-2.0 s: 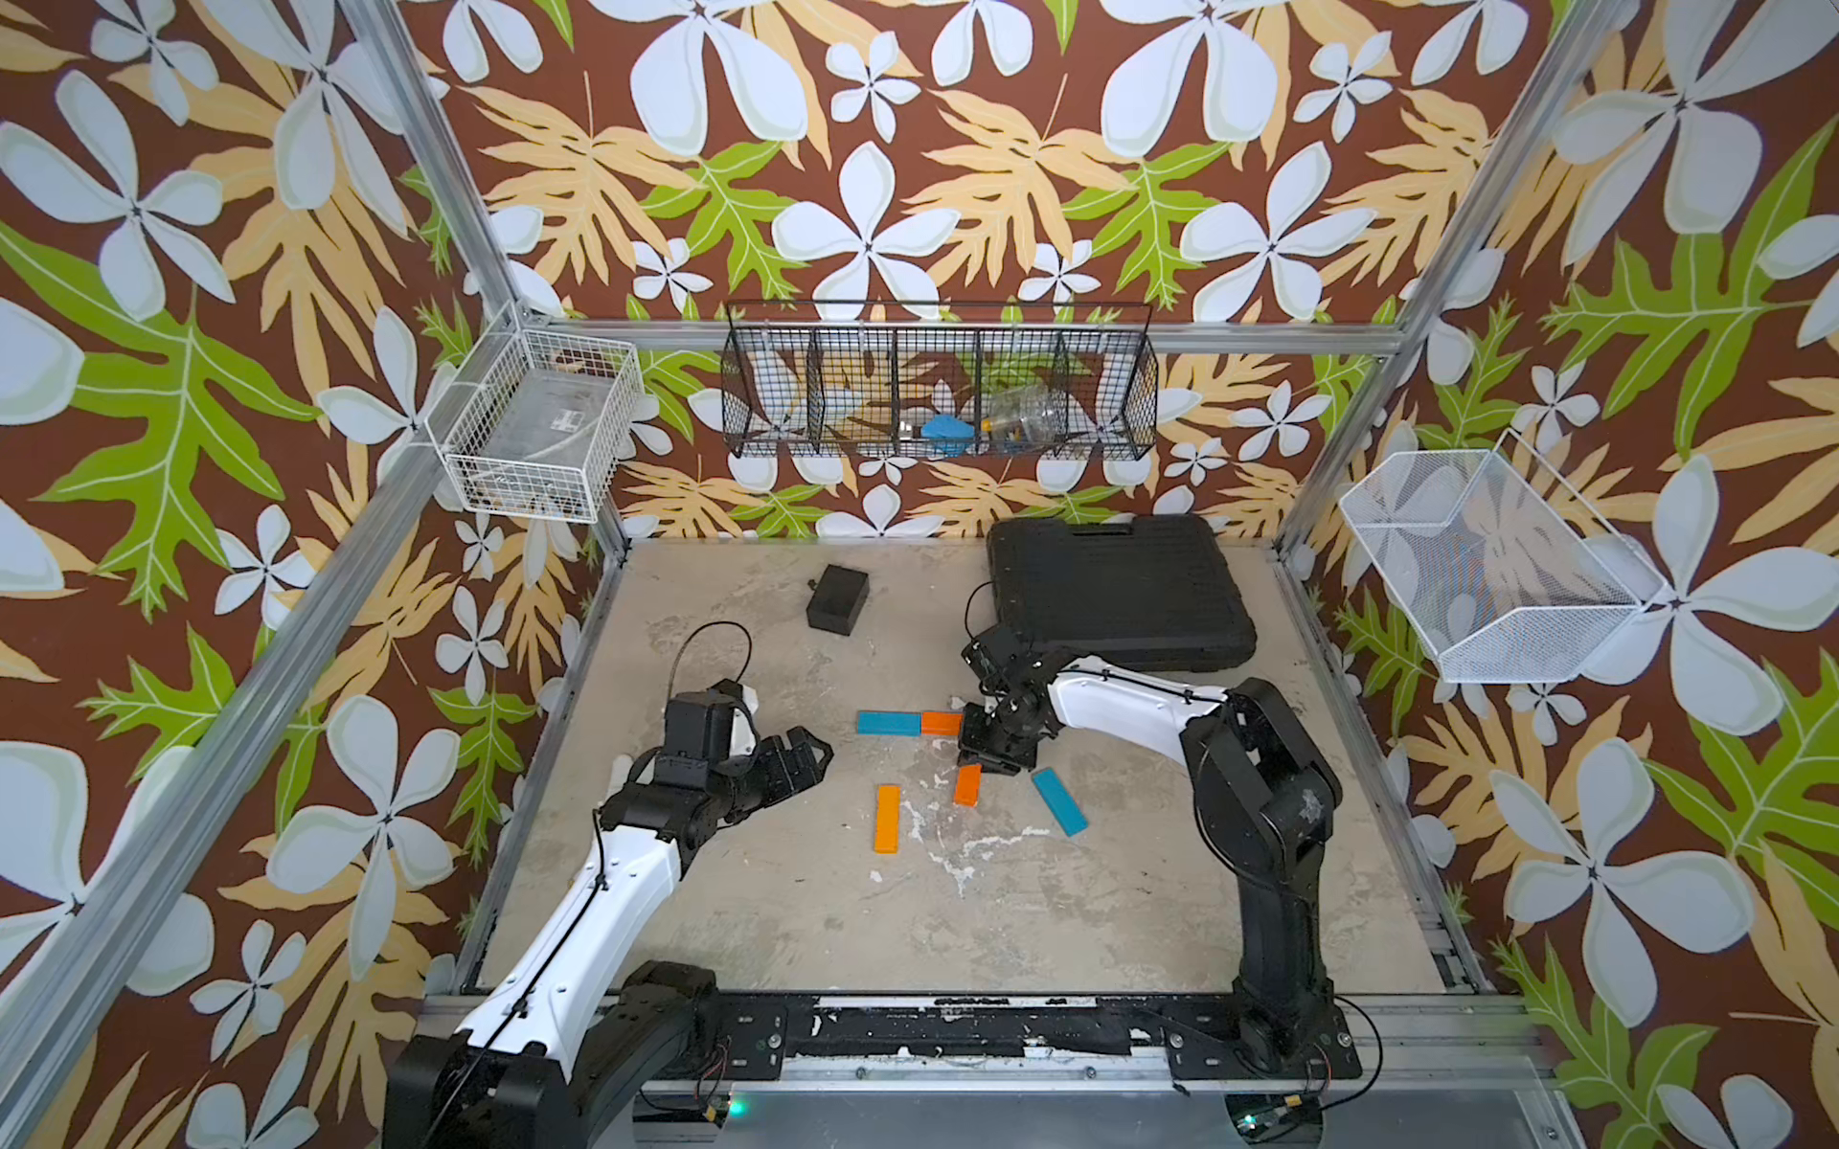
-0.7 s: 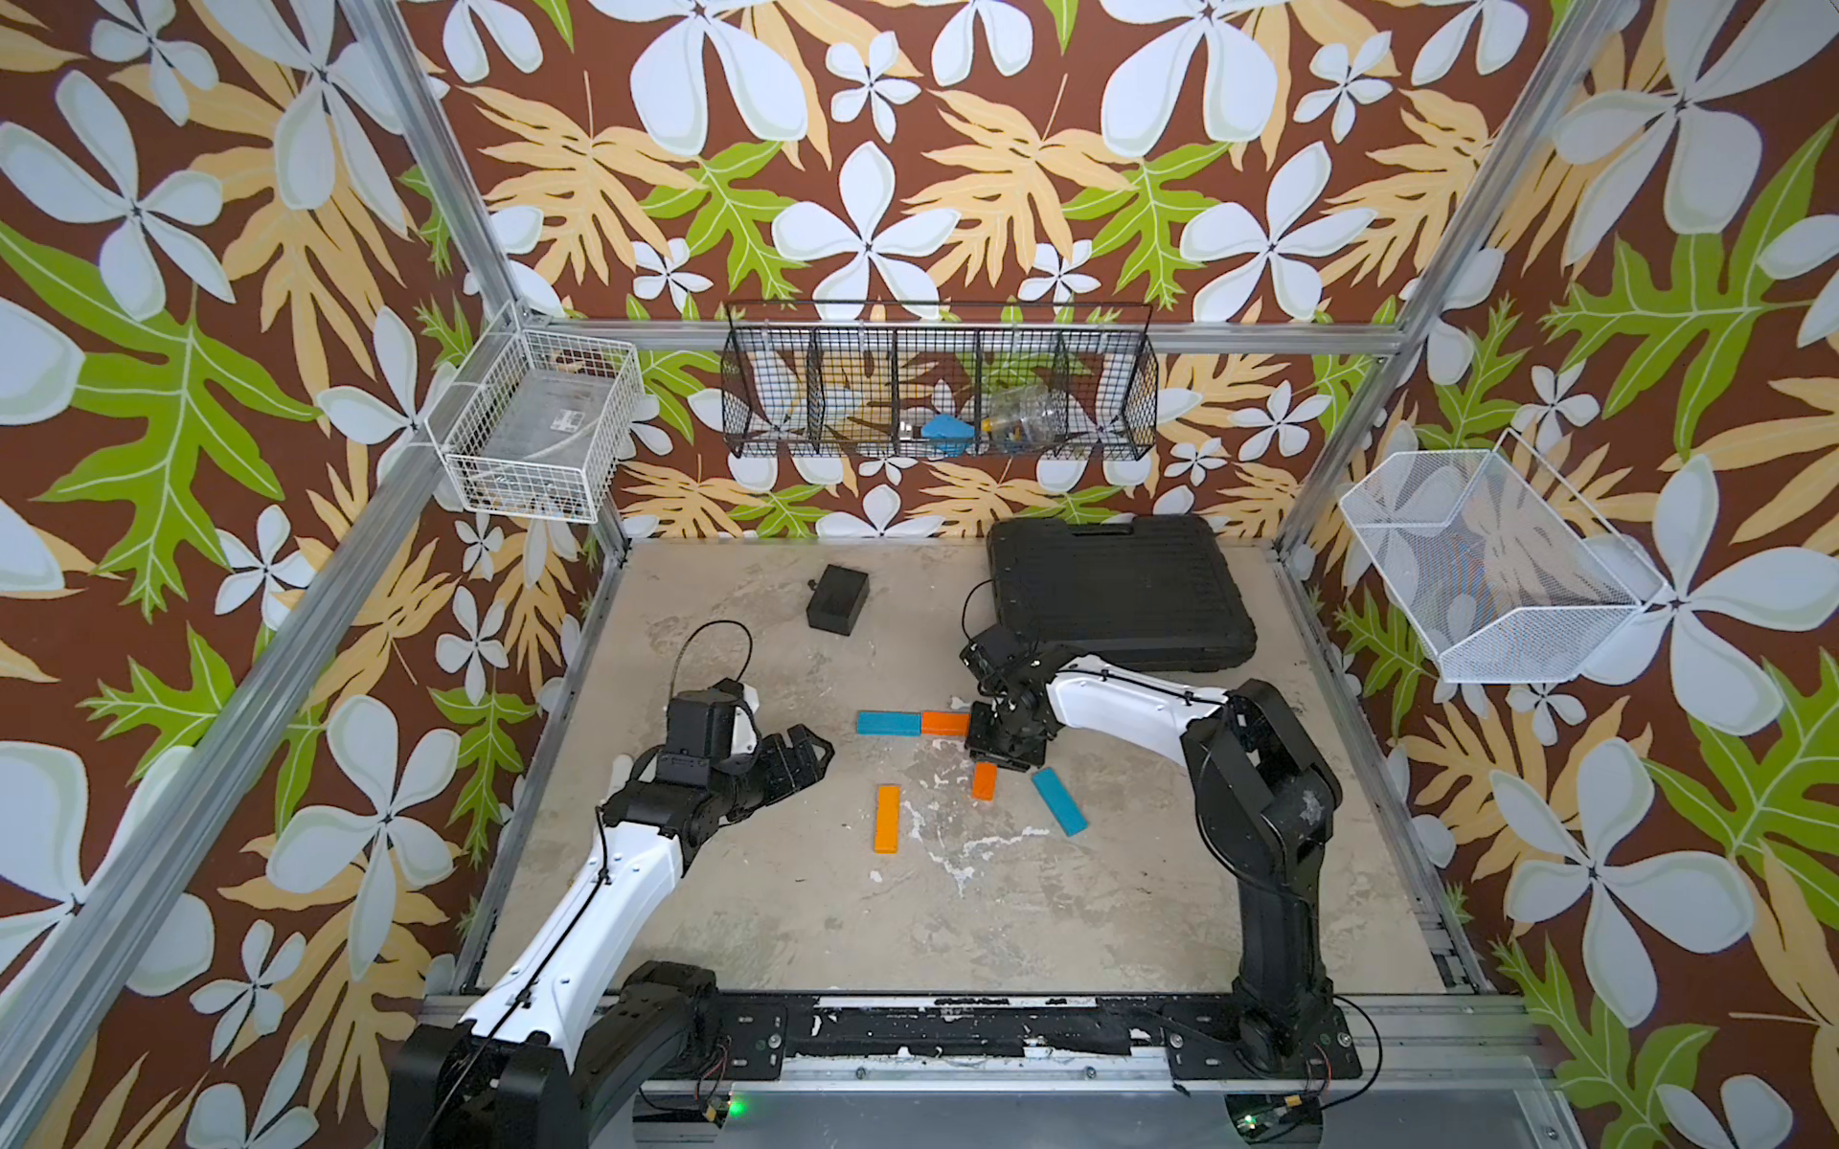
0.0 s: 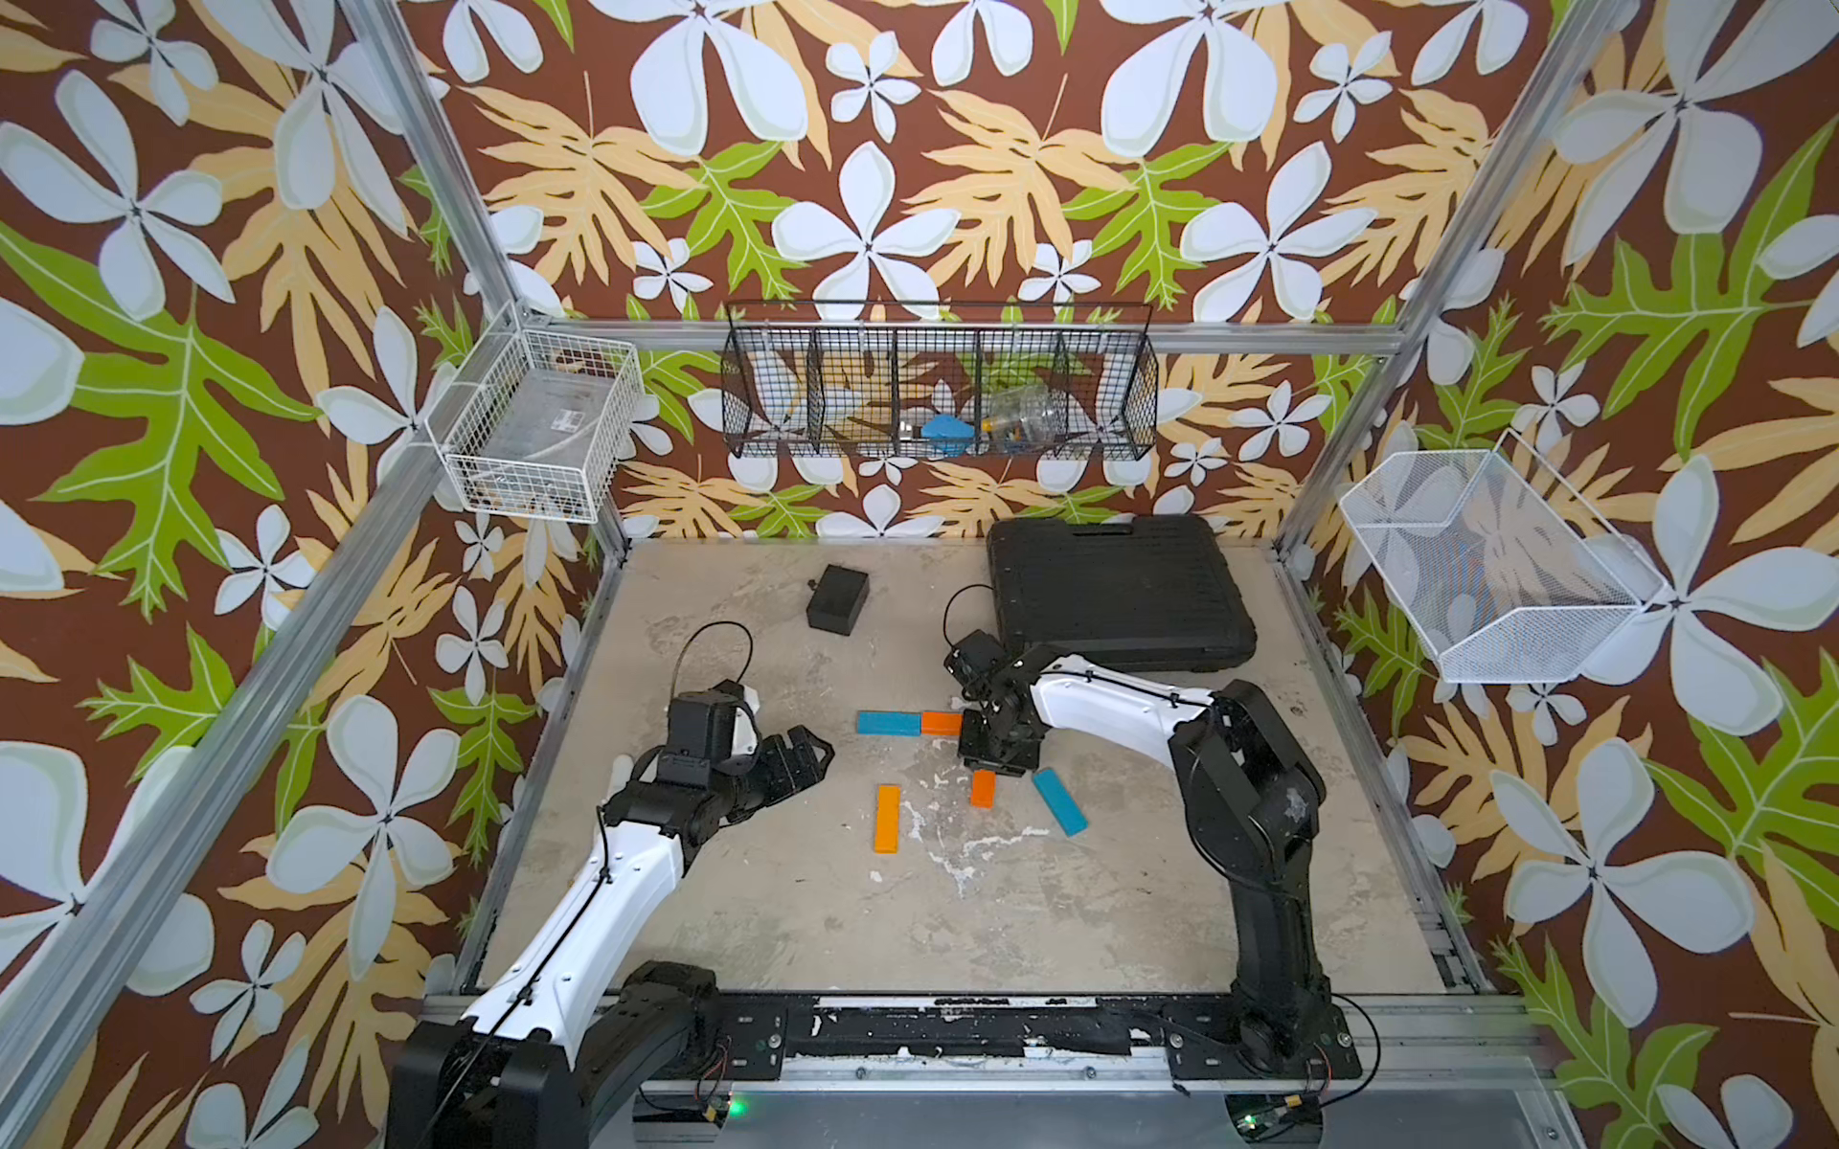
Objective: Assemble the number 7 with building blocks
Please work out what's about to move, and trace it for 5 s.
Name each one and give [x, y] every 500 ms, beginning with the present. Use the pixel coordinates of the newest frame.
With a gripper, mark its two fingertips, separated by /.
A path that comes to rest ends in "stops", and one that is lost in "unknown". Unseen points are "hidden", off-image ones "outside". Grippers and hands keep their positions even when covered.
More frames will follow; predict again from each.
robot's left gripper: [778, 779]/[831, 750] [779, 779]/[831, 751] [779, 776]/[832, 749] [779, 776]/[832, 749] [780, 777]/[833, 749] [780, 777]/[833, 750] [780, 776]/[833, 749] [779, 778]/[833, 751] [780, 786]/[831, 758] [784, 819]/[828, 787] [806, 844]/[848, 817]
robot's right gripper: [972, 766]/[994, 770] [968, 762]/[990, 767] [960, 759]/[982, 764] [961, 759]/[983, 764] [959, 755]/[982, 759] [959, 756]/[982, 760] [931, 749]/[985, 762] [967, 693]/[1020, 694] [1021, 757]/[1093, 751] [1034, 829]/[1101, 818] [1027, 809]/[1070, 797]

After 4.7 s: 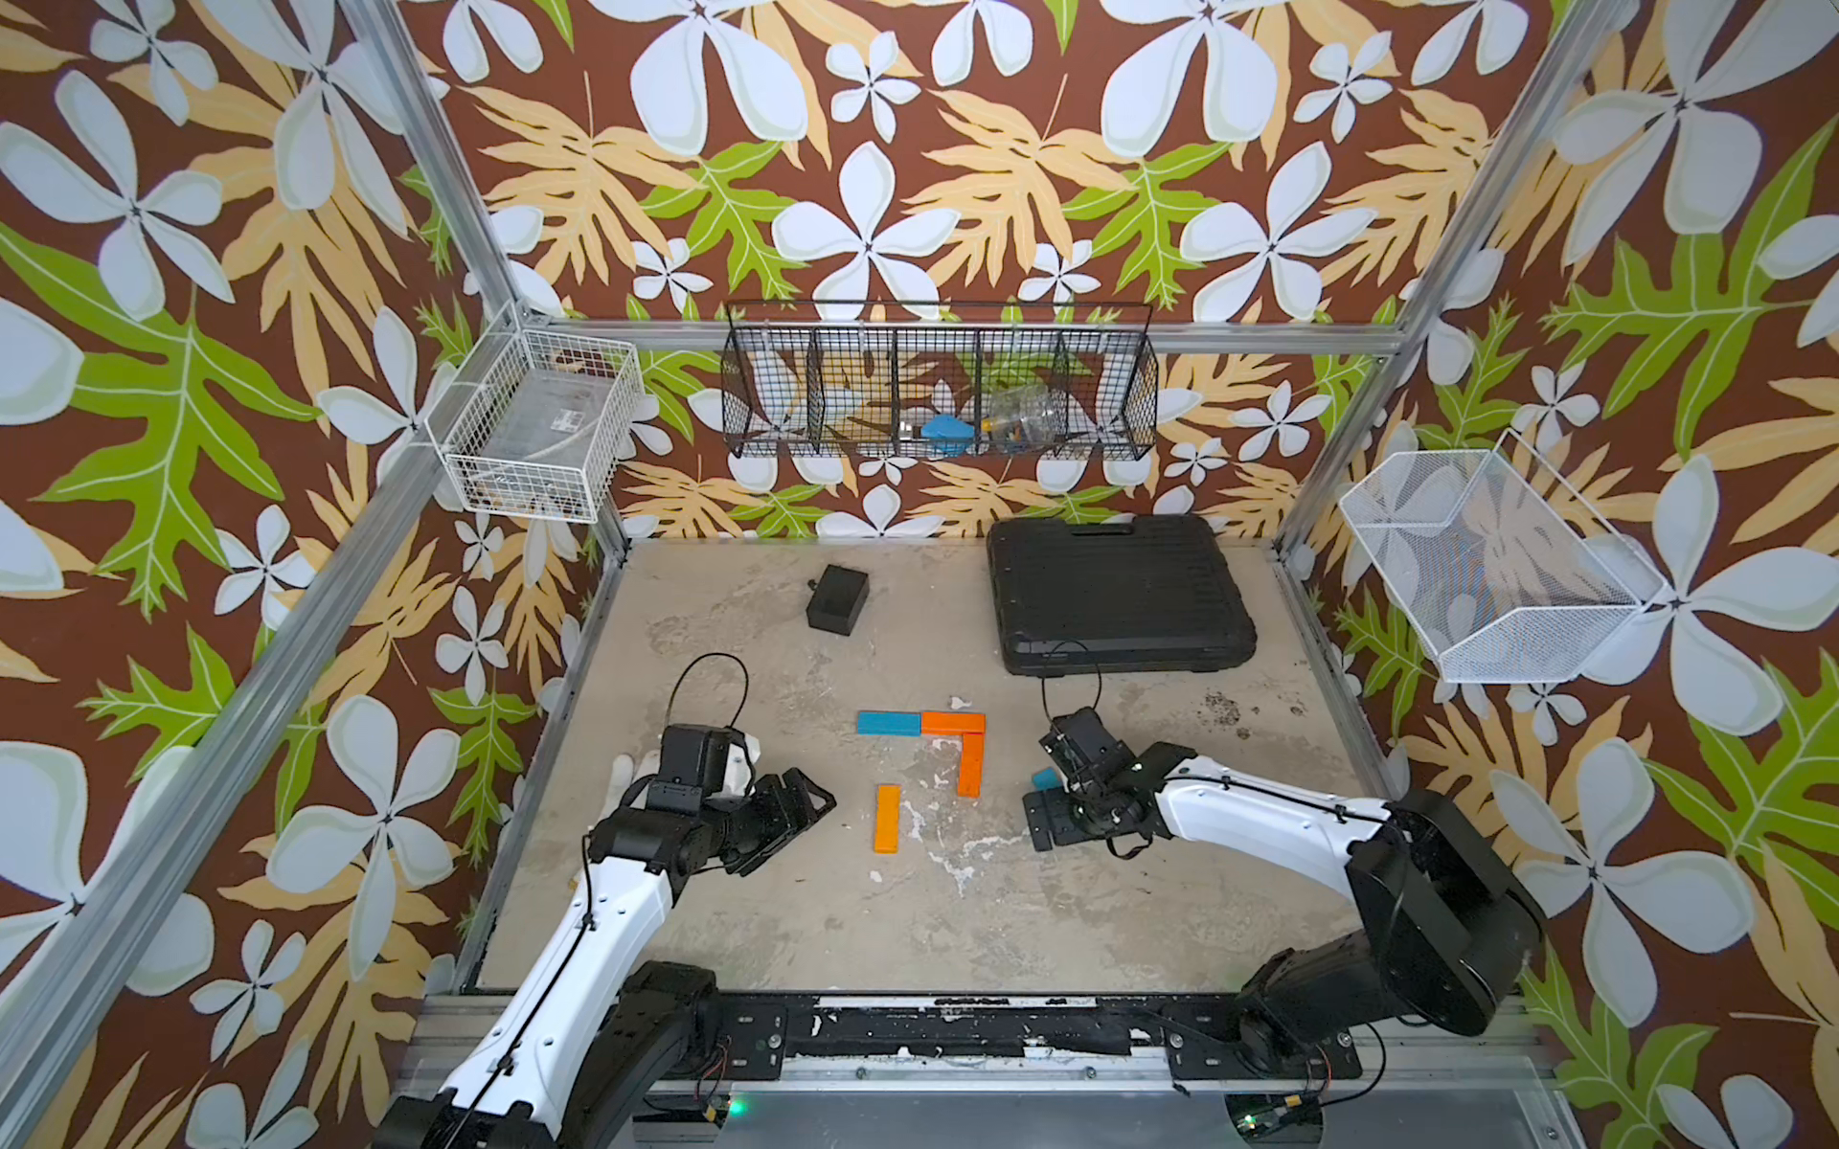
blue block: [1057, 801] [1027, 834] [997, 867] [984, 872] [975, 871] [967, 867] [959, 854] [957, 847] [959, 845] [967, 833] [964, 830]
robot's left gripper: [790, 834]/[833, 801] [814, 868]/[856, 842] stops
robot's right gripper: [1032, 827]/[1098, 814] [1027, 838]/[1039, 836] [985, 869]/[1005, 872] [964, 867]/[985, 870] [962, 866]/[983, 869] [955, 863]/[982, 867] [948, 843]/[970, 847] [949, 839]/[971, 844] [949, 838]/[971, 843] stops

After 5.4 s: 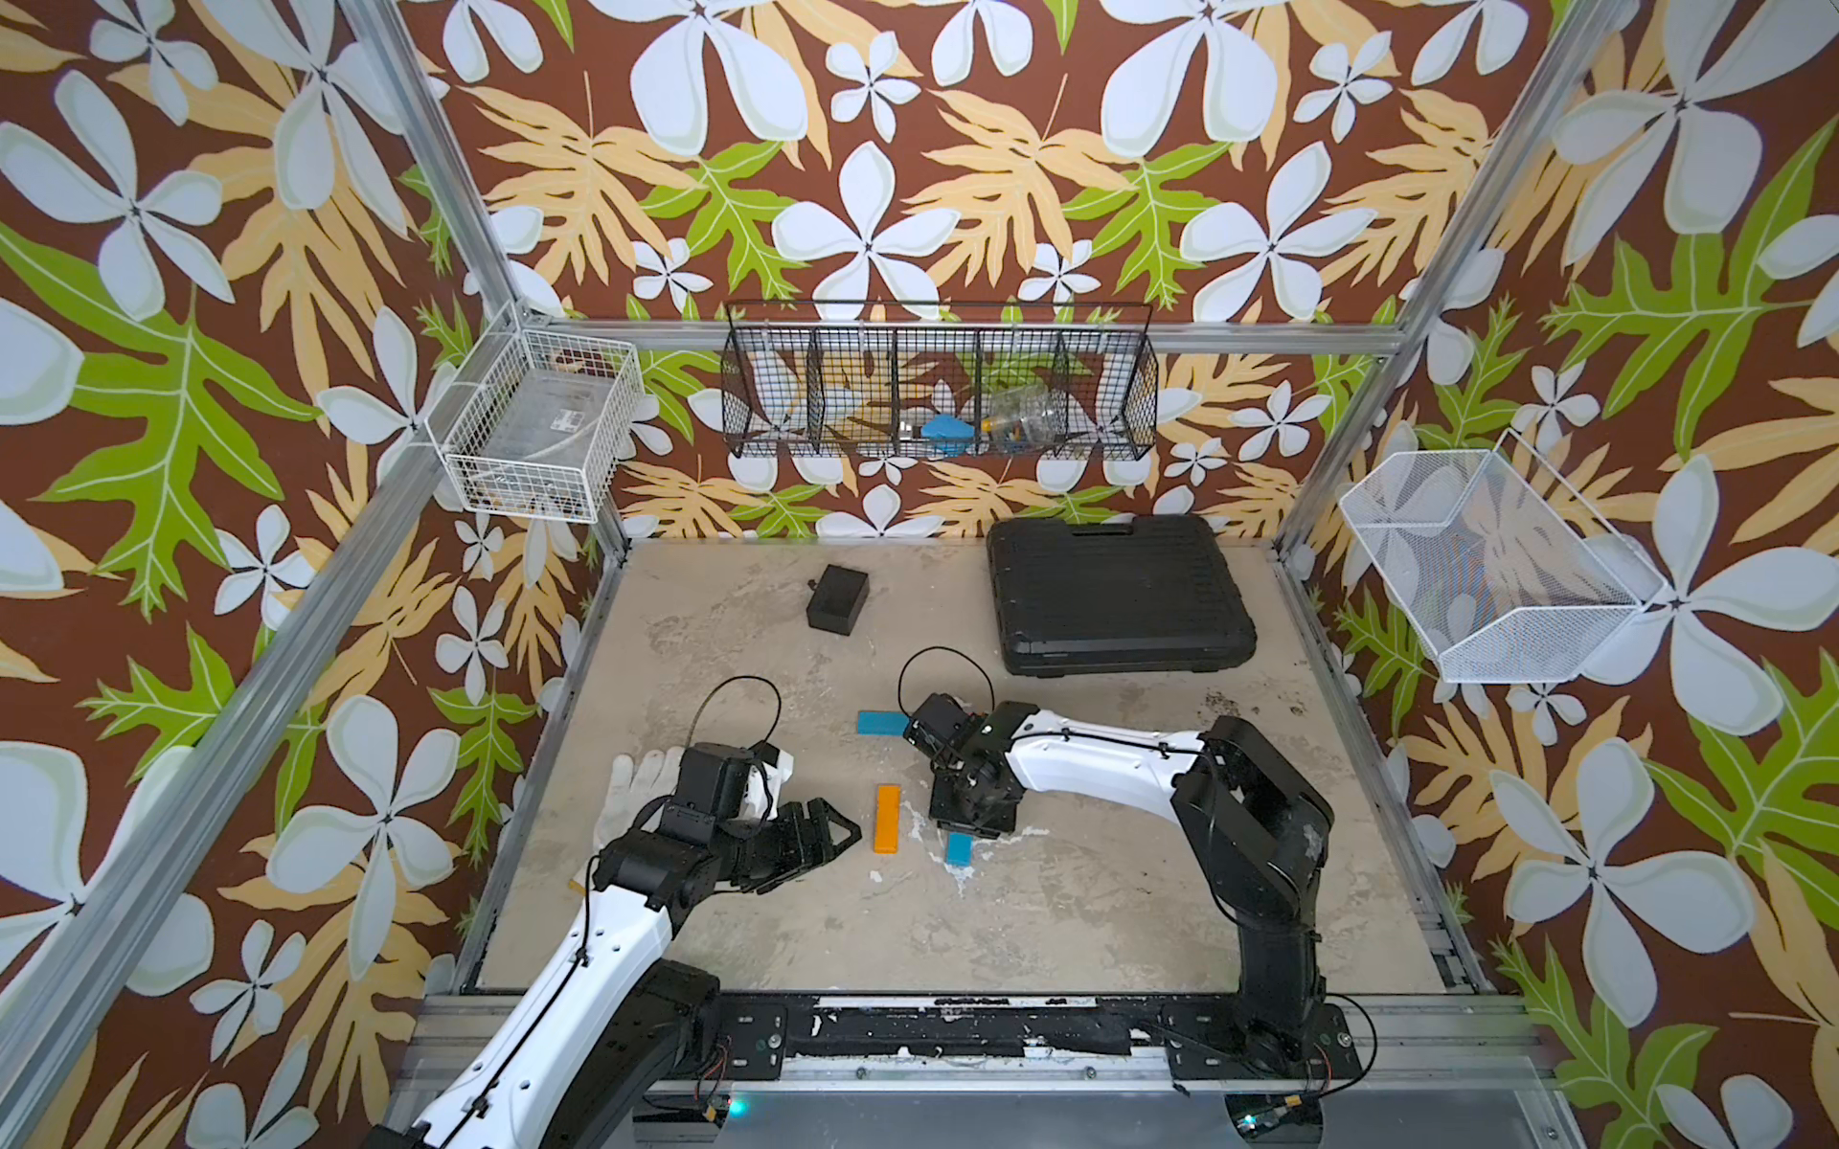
light orange block: [888, 819] [888, 819] [888, 819] [888, 819] [888, 819] [888, 819] [888, 819] [892, 880] [917, 937] [931, 939] [943, 932]
robot's left gripper: [816, 855]/[860, 833] [816, 856]/[860, 834] [816, 856]/[860, 834] [816, 858]/[860, 836] [785, 825]/[839, 803] [751, 834]/[809, 807] [758, 842]/[812, 813] [761, 854]/[815, 825] stops
robot's right gripper: [951, 824]/[973, 829] [952, 823]/[973, 829] [951, 825]/[976, 832] [906, 754]/[980, 767] [859, 780]/[917, 783] [853, 833]/[913, 829] [861, 824]/[908, 818] [877, 871]/[897, 867] [914, 943]/[935, 943] [918, 935]/[942, 939] [936, 921]/[967, 928]

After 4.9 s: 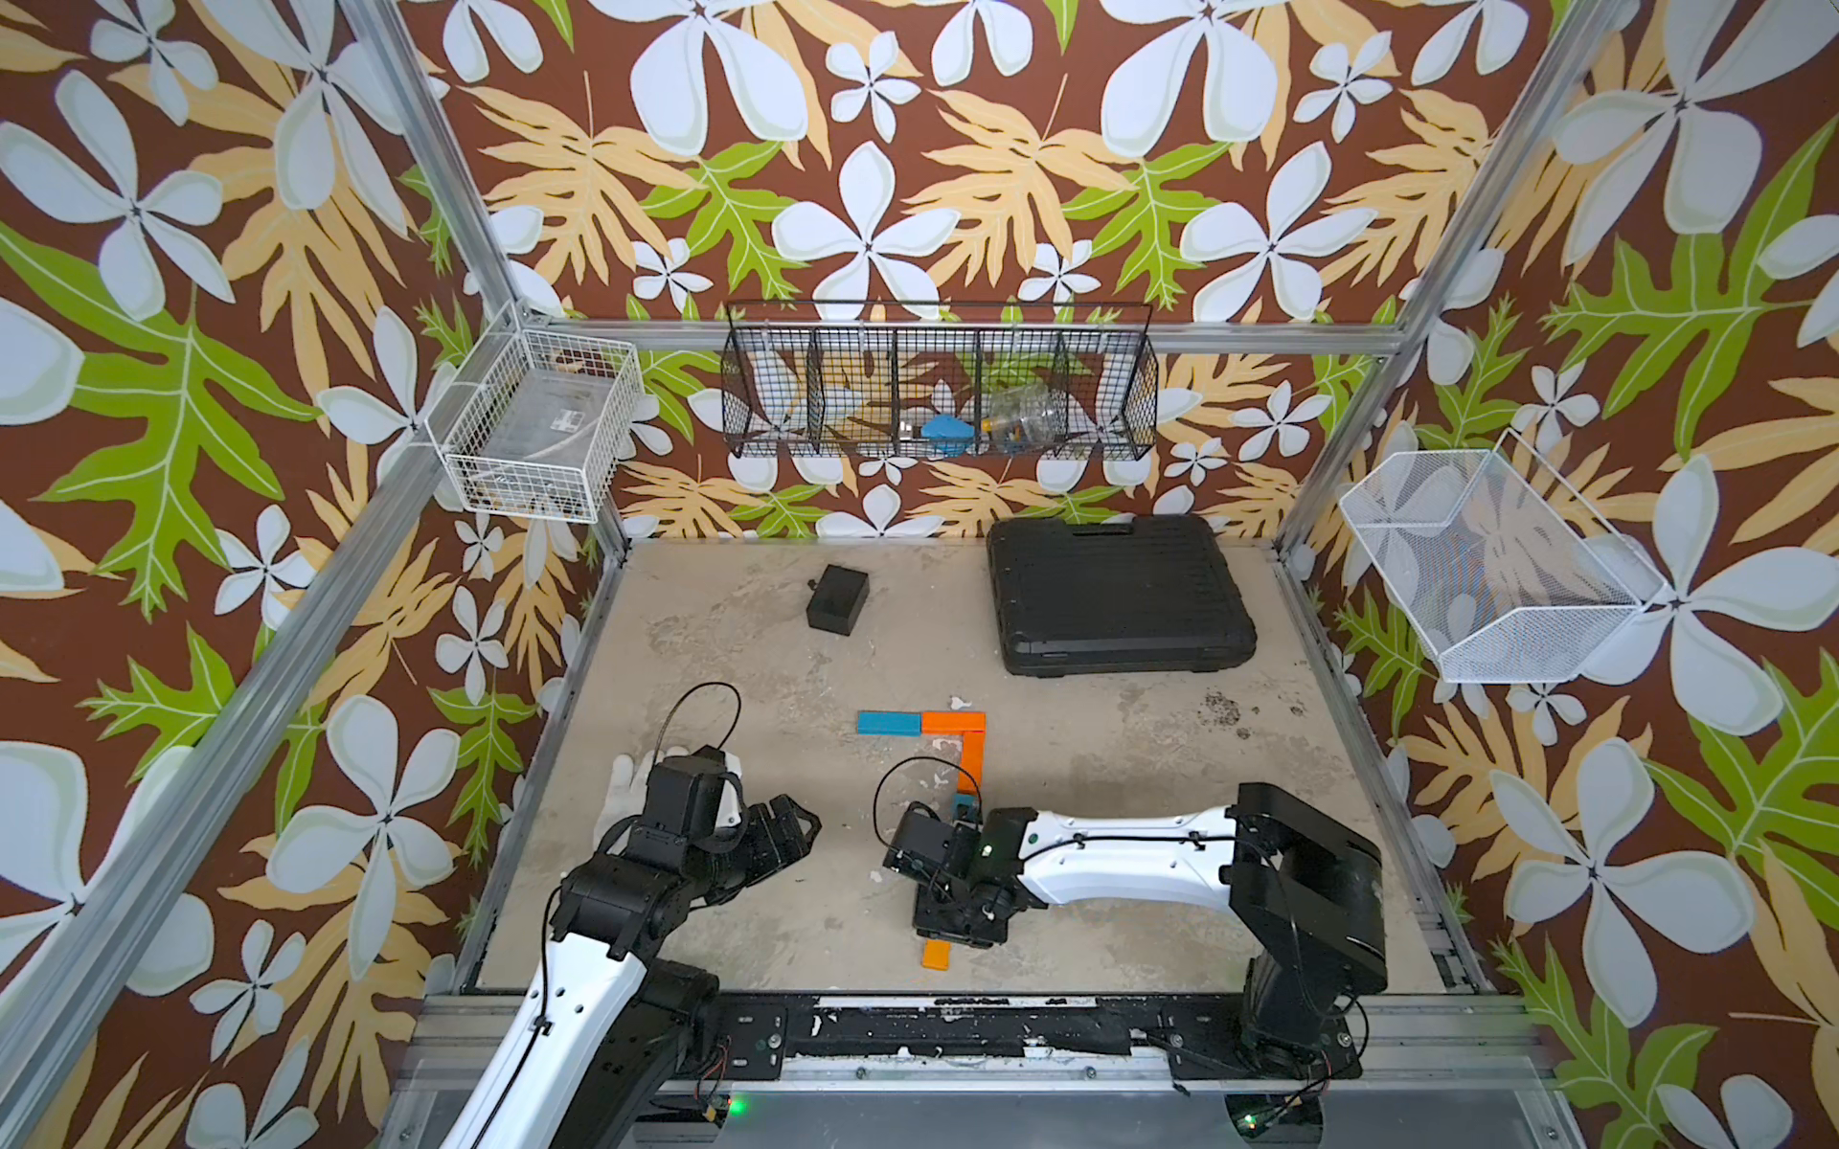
robot's right gripper: [930, 924]/[960, 930] [948, 913]/[977, 920] [949, 905]/[973, 909] stops

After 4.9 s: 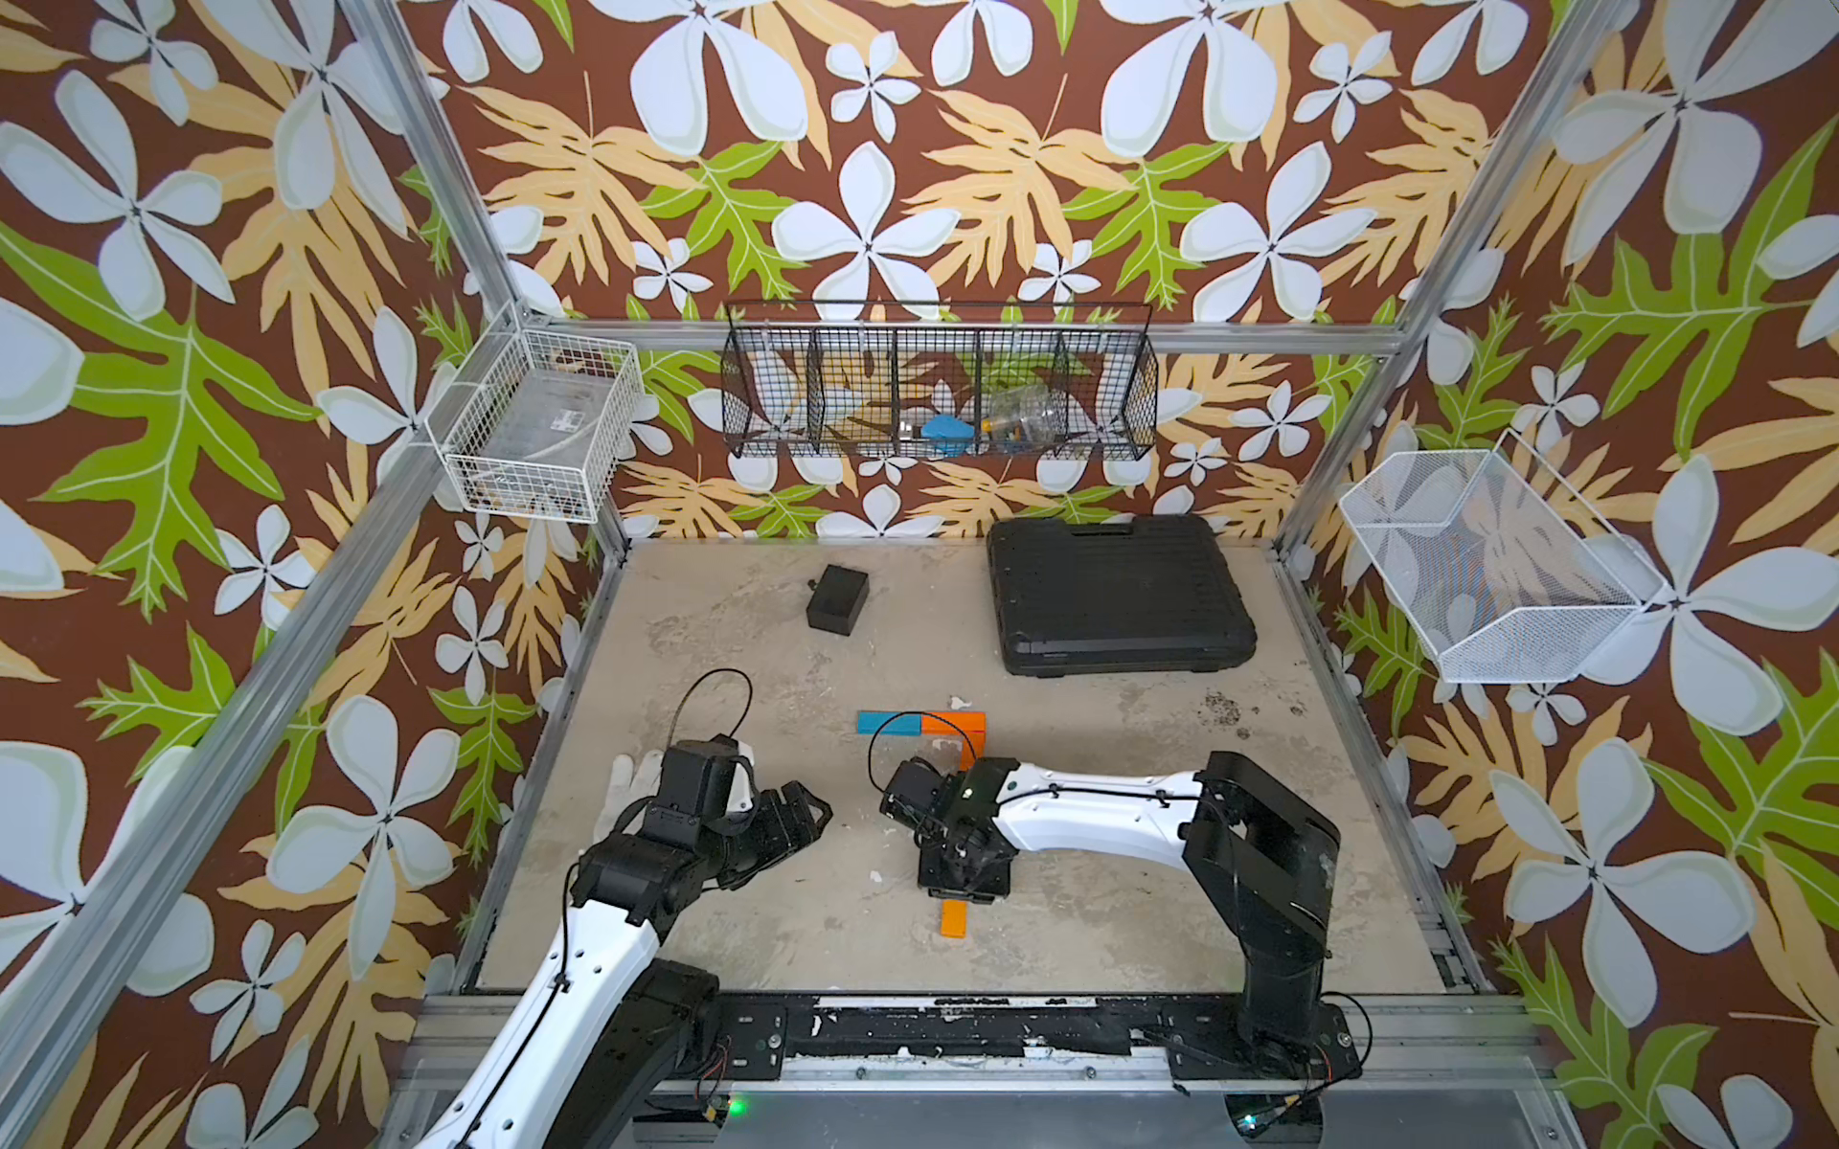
robot's left gripper: [779, 844]/[830, 811] [779, 844]/[830, 812] [779, 844]/[830, 812] [780, 846]/[830, 814] [779, 839]/[833, 806] [785, 786]/[843, 750] [726, 720]/[793, 696] [700, 732]/[771, 721] [702, 691]/[772, 681] [700, 688]/[771, 681] [690, 726]/[763, 717]
robot's right gripper: [943, 894]/[965, 897] [944, 895]/[967, 899] [941, 894]/[968, 900] [894, 874]/[966, 890] [1040, 646]/[1106, 670] [1136, 696]/[1217, 703] [1166, 681]/[1235, 695] [1188, 703]/[1260, 721] [1202, 697]/[1274, 716] [1171, 721]/[1244, 727] [1177, 696]/[1252, 704]

